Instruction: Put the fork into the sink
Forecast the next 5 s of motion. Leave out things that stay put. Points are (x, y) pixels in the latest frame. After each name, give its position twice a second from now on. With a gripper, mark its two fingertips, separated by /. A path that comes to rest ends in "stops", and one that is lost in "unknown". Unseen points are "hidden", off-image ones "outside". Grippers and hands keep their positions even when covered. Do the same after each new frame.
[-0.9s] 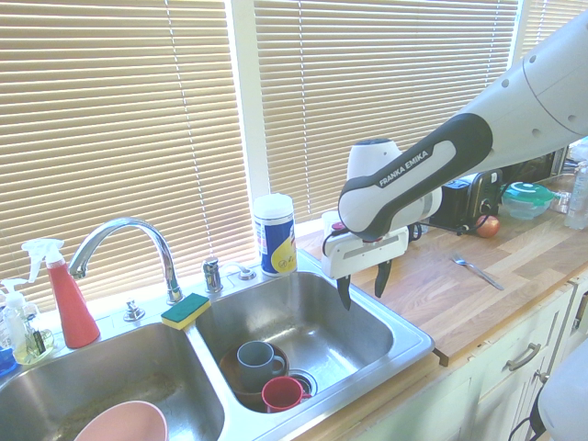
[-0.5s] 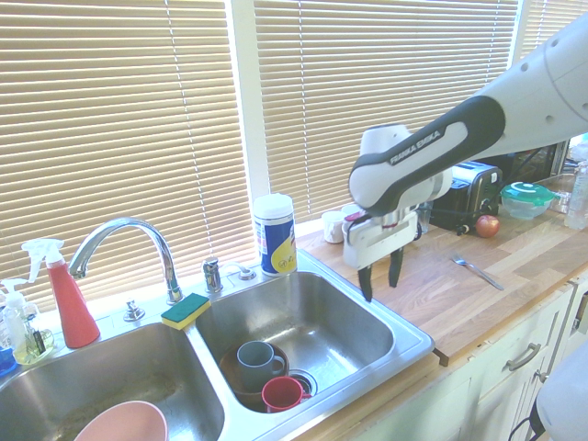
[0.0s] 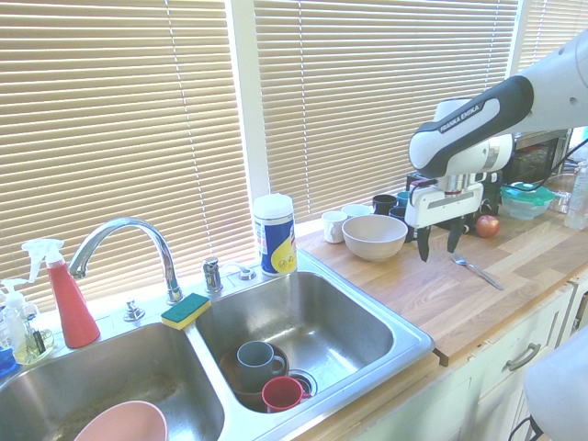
metal fork: (477, 272) (477, 272) (477, 272) (477, 272) (477, 271) (477, 268) (459, 248) (408, 236) (344, 293) (302, 338) (302, 364)
robot gripper: (424, 261)/(450, 252) (454, 264)/(480, 259) (461, 269)/(486, 264) (462, 271)/(480, 268) (464, 269)/(476, 268) (467, 266)/(474, 265) (452, 244)/(456, 243) (402, 231)/(407, 230) (338, 289)/(342, 287) (295, 335)/(300, 333) (297, 361)/(302, 358)

